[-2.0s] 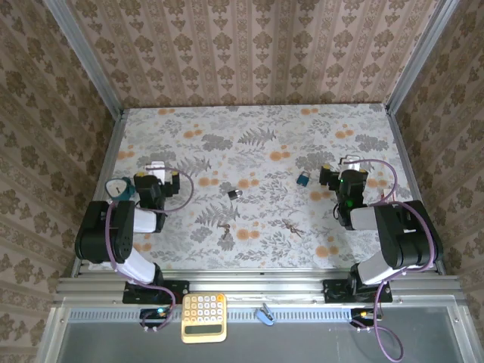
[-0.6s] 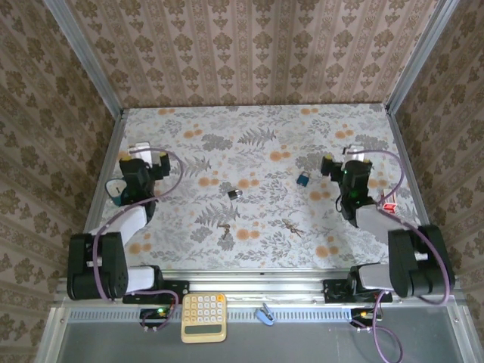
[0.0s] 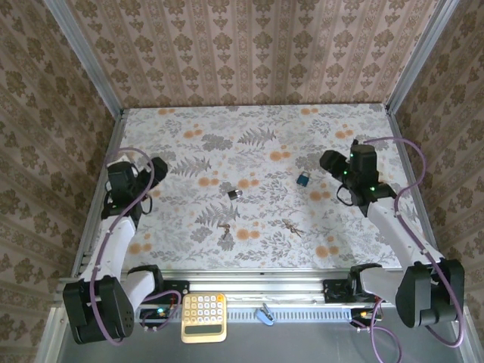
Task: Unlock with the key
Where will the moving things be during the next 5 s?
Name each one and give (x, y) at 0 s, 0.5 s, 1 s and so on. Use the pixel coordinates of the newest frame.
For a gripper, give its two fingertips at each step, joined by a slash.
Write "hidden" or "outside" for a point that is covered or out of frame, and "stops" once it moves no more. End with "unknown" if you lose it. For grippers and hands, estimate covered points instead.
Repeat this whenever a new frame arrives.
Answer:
small keys on a ring: (225, 229) (225, 229) (225, 229) (225, 229) (225, 229) (228, 228) (238, 213) (237, 201) (233, 198) stops
robot's left gripper: (141, 178)/(160, 163) (181, 213)/(195, 203) (183, 233)/(194, 221) (182, 238)/(192, 225) (182, 239)/(192, 226) (182, 240)/(192, 227) (190, 225)/(200, 215) (208, 195)/(217, 189) (217, 192)/(226, 187) (221, 190)/(227, 186) (222, 185)/(225, 183)
robot's right gripper: (326, 156)/(339, 164) (273, 183)/(282, 185) (230, 215)/(241, 212) (222, 227)/(233, 222) (225, 228)/(231, 225) (230, 224)/(230, 224) (241, 209)/(241, 209) (241, 191)/(241, 191) (235, 193)/(235, 193) (231, 195)/(232, 195) (230, 196)/(231, 196)

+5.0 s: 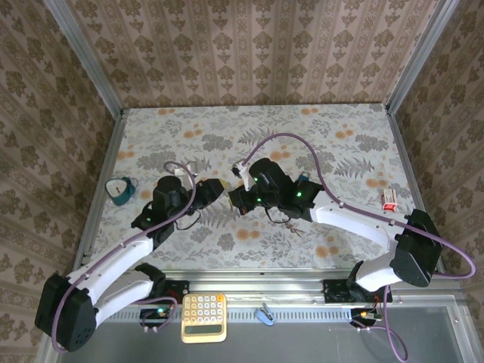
small keys on a ring: (230, 197) (229, 197) (228, 190) (230, 186) (233, 181) (233, 182) (241, 183) (237, 181) (234, 181) stops
robot's left gripper: (222, 185)/(225, 183) (223, 184)/(223, 184) (222, 180)/(222, 179) (225, 176)/(225, 176) (228, 168)/(228, 168) (227, 168)/(228, 168) (213, 182)/(220, 176) (220, 179)/(229, 171) (227, 176)/(231, 173) (229, 175)/(229, 174) (223, 171)/(223, 171)
robot's right gripper: (230, 196)/(231, 196) (232, 196)/(232, 196) (241, 189)/(249, 186) (238, 177)/(244, 177) (231, 179)/(235, 180) (232, 180)/(232, 180) (242, 182)/(243, 181) (241, 177)/(241, 177) (236, 183)/(236, 182) (234, 185)/(238, 181) (247, 175)/(263, 168)

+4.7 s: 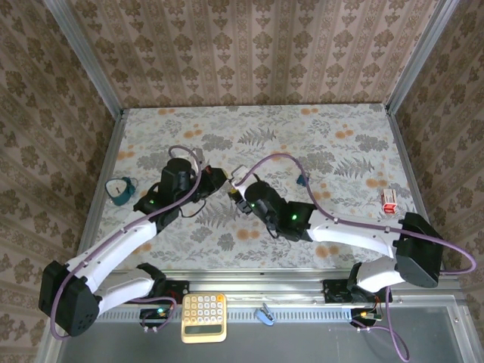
small keys on a ring: (231, 183) (234, 180) (237, 177) (240, 176) (238, 177) stops
robot's left gripper: (226, 174)/(226, 174) (225, 171)/(225, 171) (230, 166)/(231, 166) (232, 165)/(233, 165) (232, 165)/(232, 165) (229, 166)/(229, 165) stops
robot's right gripper: (235, 186)/(246, 178) (256, 165)/(266, 164) (242, 167)/(245, 169) (239, 168)/(241, 170) (237, 171)/(238, 172) (236, 172)/(236, 173) (236, 173)/(236, 173) (237, 172)/(237, 172) (236, 170)/(237, 171) (234, 172)/(235, 174) (233, 176)/(233, 176)

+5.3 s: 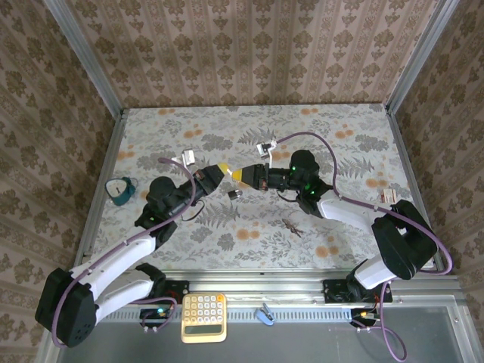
small keys on a ring: (234, 178) (247, 175) (270, 185) (280, 194) (283, 197) (283, 197) (284, 197) (284, 197) (284, 197) (284, 197) (278, 197)
black padlock: (234, 194) (234, 194) (234, 194) (234, 194) (235, 195) (236, 196) (237, 197) (238, 198) (238, 198) (237, 200) (220, 203)
robot's left gripper: (226, 165)/(226, 165) (216, 175)/(226, 169) (218, 180)/(234, 174) (230, 180)/(248, 180) (229, 190)/(246, 193) (232, 195)/(246, 199) (233, 197)/(244, 200) (233, 197)/(244, 200) (234, 198)/(244, 201) (235, 199)/(242, 201) (218, 203)/(225, 203)
robot's right gripper: (234, 175)/(234, 175) (245, 172)/(246, 173) (269, 183)/(269, 183) (282, 195)/(282, 195) (284, 196)/(284, 196) (284, 196)/(284, 197) (284, 196)/(285, 196) (285, 196)/(285, 196) (284, 197)/(285, 197) (284, 197)/(285, 197) (279, 197)/(279, 197)

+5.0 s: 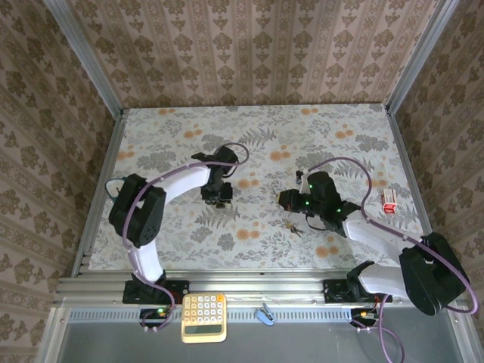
small keys on a ring: (278, 197) (266, 197) (253, 196) (248, 196) (249, 196) (244, 198) (240, 199) (236, 201) (236, 199) (235, 196) (236, 195)
black padlock: (220, 203) (220, 197) (220, 190) (222, 185) (225, 181) (225, 182) (226, 184) (227, 185) (228, 185) stops
robot's left gripper: (218, 203)/(225, 203) (218, 193)/(224, 190) (218, 189)/(223, 185) (219, 185)/(224, 181) (222, 182)/(228, 178) (222, 186)/(227, 182) (223, 187)/(229, 183) (225, 186)/(230, 182) (227, 186)/(232, 182) stops
robot's right gripper: (278, 197)/(278, 197) (256, 203)/(256, 203) (248, 197)/(249, 197) (251, 190)/(251, 190) (249, 194)/(250, 194) (242, 206)/(243, 206) (238, 200)/(239, 200) (238, 200)/(238, 200) (237, 197)/(237, 197) stops

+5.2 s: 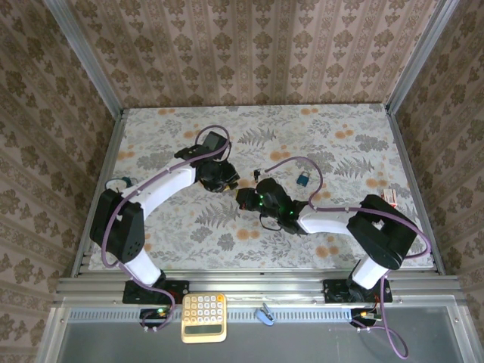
robot's right gripper: (238, 192)/(239, 192) (240, 189)/(241, 189) (242, 185)/(243, 185) (243, 184)/(244, 185) (246, 190)/(252, 190) (249, 193)/(254, 194) (245, 195)/(250, 195) (242, 195)/(246, 195) (241, 193)/(242, 193) (240, 189)/(241, 189) (239, 182)/(239, 182)

